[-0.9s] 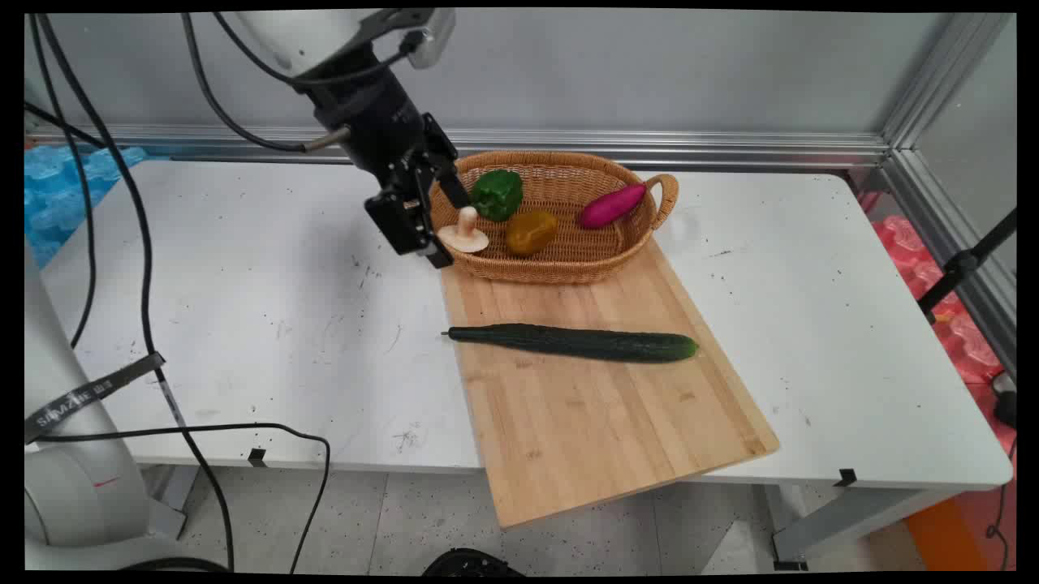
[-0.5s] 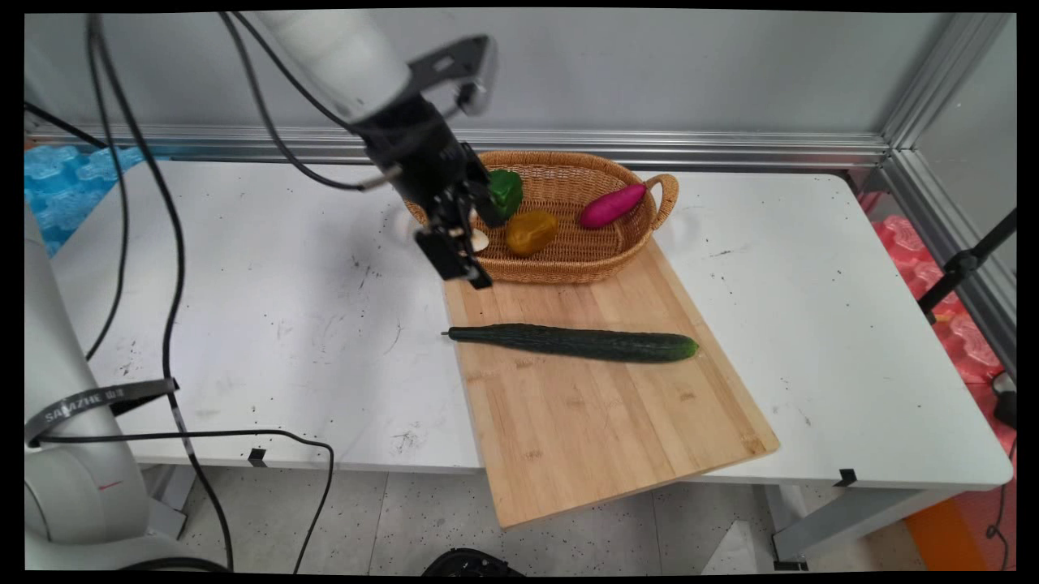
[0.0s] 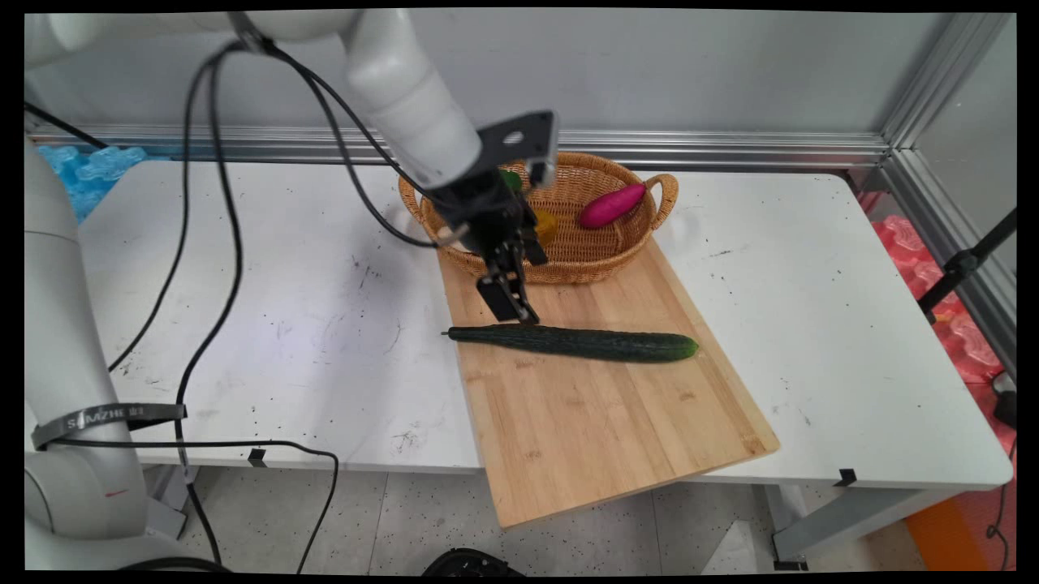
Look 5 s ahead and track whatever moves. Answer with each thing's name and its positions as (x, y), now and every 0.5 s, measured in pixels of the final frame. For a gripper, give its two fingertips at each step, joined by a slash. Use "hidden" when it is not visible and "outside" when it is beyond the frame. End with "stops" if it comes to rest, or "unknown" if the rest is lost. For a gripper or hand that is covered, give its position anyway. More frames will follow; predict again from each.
green cucumber: (580, 342) (580, 342) (580, 342) (582, 343) (591, 336) (611, 296) (623, 223) (614, 165) (597, 146) (581, 160) (576, 186)
black robot gripper: (531, 321)/(539, 261) (548, 344)/(562, 289) (560, 360)/(570, 306) (566, 356)/(571, 323) (576, 347)/(579, 324) (595, 308)/(597, 285) (604, 234)/(606, 211) (597, 176)/(598, 154) (583, 159)/(584, 138) (567, 171)/(568, 150) (559, 197)/(560, 176)

